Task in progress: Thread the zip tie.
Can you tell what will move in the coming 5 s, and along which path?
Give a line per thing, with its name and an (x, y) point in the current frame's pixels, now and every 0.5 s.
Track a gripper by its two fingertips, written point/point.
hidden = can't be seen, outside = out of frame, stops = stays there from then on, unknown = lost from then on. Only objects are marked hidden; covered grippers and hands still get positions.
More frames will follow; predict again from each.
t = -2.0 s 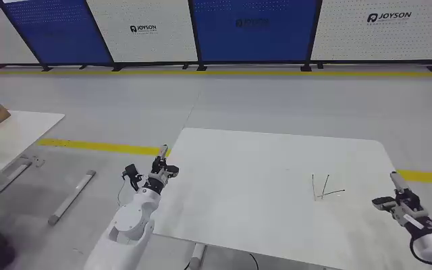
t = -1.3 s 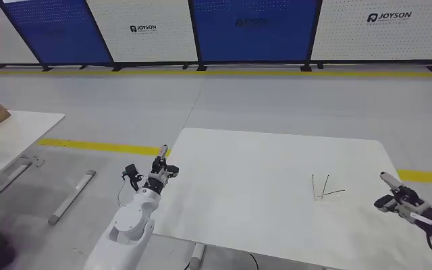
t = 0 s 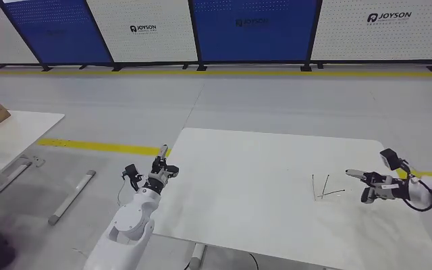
black zip tie: (331, 192) (331, 192) (331, 192) (331, 192) (331, 192) (331, 192) (331, 192) (331, 193) (331, 193) (335, 192) (338, 180)
robot's right gripper: (347, 171)/(361, 197) (339, 188)/(360, 199) (336, 185)/(354, 197) (335, 184)/(354, 197) (328, 179)/(349, 194) (329, 180)/(347, 195) (334, 184)/(346, 195) (337, 187)/(345, 194) (341, 190)/(341, 190) (343, 189)/(343, 189) (351, 178)/(351, 178)

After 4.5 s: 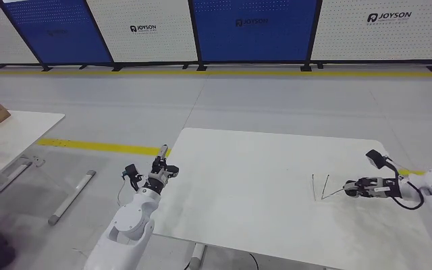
black zip tie: (335, 192) (338, 180) (303, 177) (286, 171) (285, 162) (276, 163) (257, 164) (255, 167) stops
robot's left gripper: (173, 167)/(165, 144) (173, 167)/(165, 144) (173, 167)/(165, 144) (174, 167)/(165, 144) (213, 179)/(215, 155) (216, 181)/(220, 158) (243, 191)/(254, 172) (252, 184)/(253, 157) (255, 181)/(254, 154) (255, 172)/(254, 146) (256, 174)/(256, 151)
robot's right gripper: (343, 189)/(343, 189) (351, 178)/(351, 178) (321, 176)/(321, 176) (296, 171)/(296, 171) (296, 162)/(296, 162) (288, 162)/(288, 163) (265, 166)/(265, 166) stops

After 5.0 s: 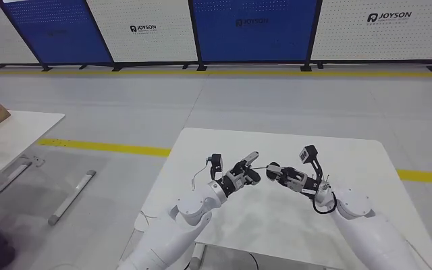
black zip tie: (255, 168) (254, 167) (254, 167) (254, 168) (254, 168) (253, 168) (248, 168) (239, 168) (224, 165) (225, 167) (230, 169)
robot's left gripper: (256, 174)/(256, 151) (259, 162)/(259, 161) (259, 163)/(259, 161) (256, 175)/(258, 155) (259, 167)/(260, 163) (260, 166)/(260, 166) (250, 166)/(250, 166) (241, 167)/(241, 166) (232, 159)/(232, 159) (232, 168)/(232, 168) (237, 174)/(237, 174)
robot's right gripper: (266, 167)/(266, 167) (266, 167)/(266, 167) (266, 167)/(266, 167) (266, 167)/(266, 167) (266, 167)/(266, 167) (264, 169)/(264, 169) (293, 157)/(282, 175) (304, 156)/(289, 175) stops

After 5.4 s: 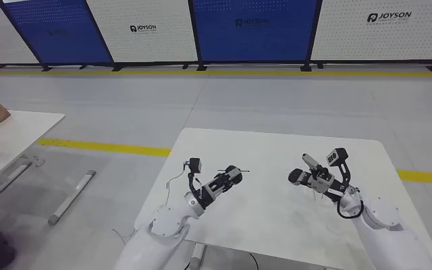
black zip tie: (234, 171) (226, 170) (237, 177) (244, 180) (246, 182) (246, 182) (246, 182) (243, 181) (241, 181) (250, 193) (250, 193)
robot's left gripper: (240, 168)/(240, 168) (231, 167)/(231, 167) (246, 175)/(246, 174) (252, 180)/(252, 180) (252, 180)/(252, 180) (252, 180)/(252, 180) (252, 180)/(252, 180) (253, 180)/(253, 179) (246, 180)/(246, 180) (258, 191)/(258, 191) (258, 191)/(258, 191)
robot's right gripper: (304, 156)/(289, 175) (304, 156)/(289, 175) (304, 156)/(289, 175) (304, 156)/(289, 175) (301, 160)/(308, 177) (302, 159)/(316, 176) (304, 168)/(335, 180) (304, 167)/(335, 179) (304, 167)/(335, 179) (304, 167)/(335, 179) (311, 172)/(346, 181)

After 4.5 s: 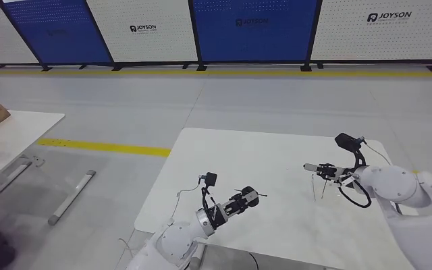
robot's right gripper: (304, 167)/(335, 179) (311, 172)/(346, 181) (307, 177)/(342, 184) (306, 178)/(343, 184) (306, 179)/(343, 187) (305, 180)/(343, 188) (310, 180)/(338, 188) (315, 184)/(334, 190) (316, 185)/(333, 191) (317, 189)/(332, 193) (317, 189)/(330, 193)

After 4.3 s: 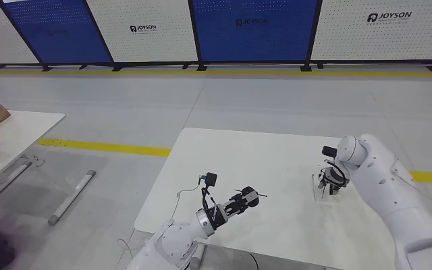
black zip tie: (325, 186) (325, 186) (325, 186) (325, 186) (324, 184) (323, 181) (322, 180) (325, 184) (331, 188) (327, 183) (317, 176)
black zip tie: (314, 187) (314, 187) (314, 187) (314, 187) (314, 187) (314, 186) (314, 186) (315, 189) (316, 195) stops
robot's right gripper: (317, 187)/(331, 192) (316, 189)/(331, 194) (317, 189)/(330, 194) (319, 191)/(329, 194) (324, 192)/(324, 192) (322, 187)/(322, 187) (322, 184)/(323, 184) (322, 190)/(322, 190) (330, 192)/(330, 192) (325, 189)/(325, 189) (313, 174)/(314, 174)

